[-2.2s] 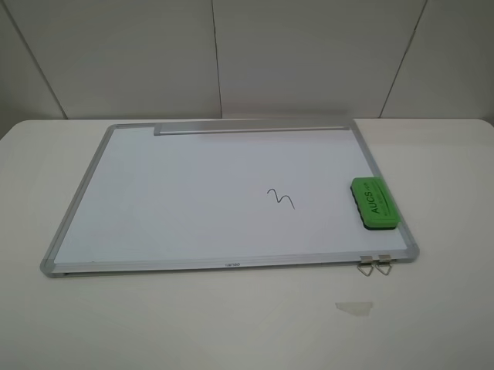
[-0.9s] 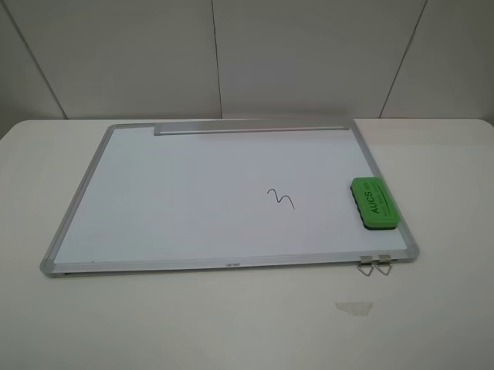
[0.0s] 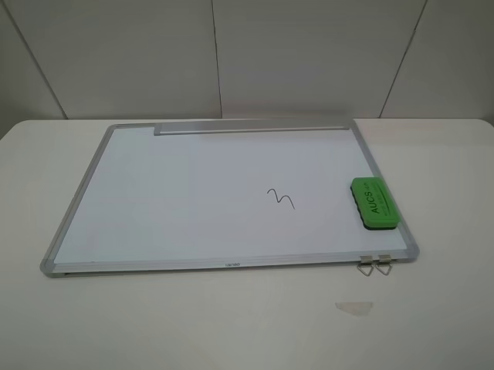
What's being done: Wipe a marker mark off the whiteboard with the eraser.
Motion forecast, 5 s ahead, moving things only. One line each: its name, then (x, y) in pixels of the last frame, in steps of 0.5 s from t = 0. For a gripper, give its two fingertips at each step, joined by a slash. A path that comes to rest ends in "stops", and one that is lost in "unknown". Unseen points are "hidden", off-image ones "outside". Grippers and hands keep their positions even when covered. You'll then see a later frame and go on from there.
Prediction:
green whiteboard eraser: (375, 203) (375, 203) (375, 203) (375, 203) (375, 203) (375, 203) (375, 203) (373, 205) (372, 205) (345, 196) (310, 184)
black robot gripper: outside (465, 223)/(492, 224) (400, 183)/(465, 182) (367, 187)/(423, 177) (347, 192)/(397, 178) (346, 198)/(395, 188) (344, 203)/(392, 198) (352, 206)/(389, 201) (354, 207)/(388, 201) (327, 200)/(360, 190) (293, 190)/(323, 176)

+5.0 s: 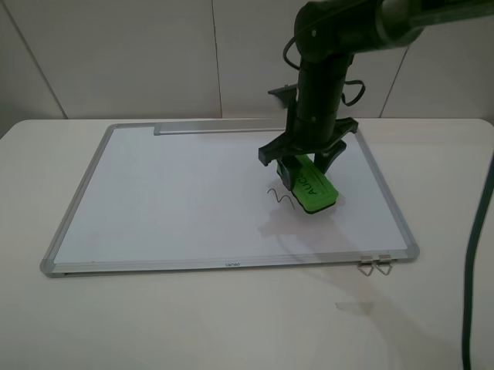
green whiteboard eraser: (307, 183) (276, 212) (272, 217) (294, 201) (321, 182) (284, 197) (244, 218) (255, 214) (287, 198) (304, 188) (268, 199)
black robot gripper: (290, 190)/(320, 175) (261, 221)/(290, 201) (257, 228)/(285, 206) (279, 210)/(307, 192) (305, 189)/(334, 175) (269, 206)/(297, 188) (228, 229)/(256, 206) (239, 224)/(268, 203) (270, 206)/(299, 189) (288, 194)/(318, 180) (253, 208)/(281, 189)

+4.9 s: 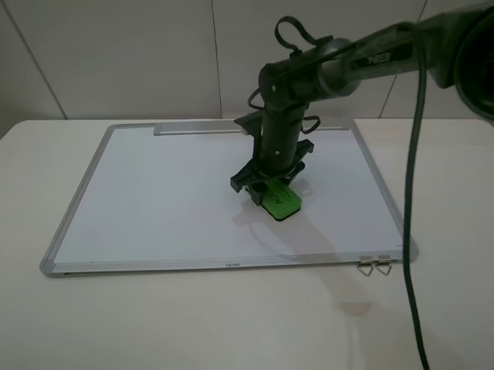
green whiteboard eraser: (273, 197) (241, 212) (286, 183) (283, 182) (215, 210) (252, 183) (254, 179) (248, 187) (273, 184) (341, 170) (380, 194)
black robot gripper: (258, 205)/(286, 187) (225, 224)/(254, 201) (270, 190)/(298, 173) (267, 189)/(295, 172) (198, 221)/(226, 200) (236, 190)/(263, 174) (238, 186)/(265, 169) (232, 196)/(261, 178) (257, 194)/(287, 177) (322, 178)/(355, 167) (359, 199)/(396, 192)

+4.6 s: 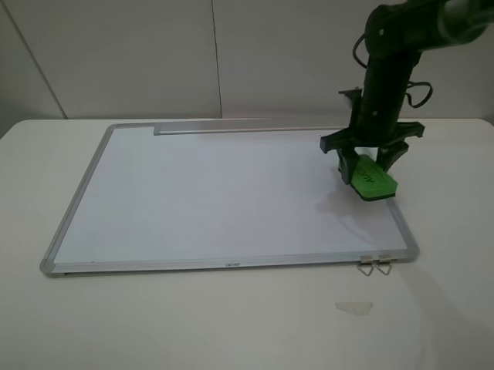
green whiteboard eraser: (367, 177) (384, 201) (381, 205) (378, 210) stops
black robot gripper: (347, 184)/(382, 173) (363, 204)/(401, 198) (358, 209)/(401, 208) (352, 215)/(401, 217) (392, 213)/(452, 207) (452, 191)/(487, 185) outside outside outside outside outside

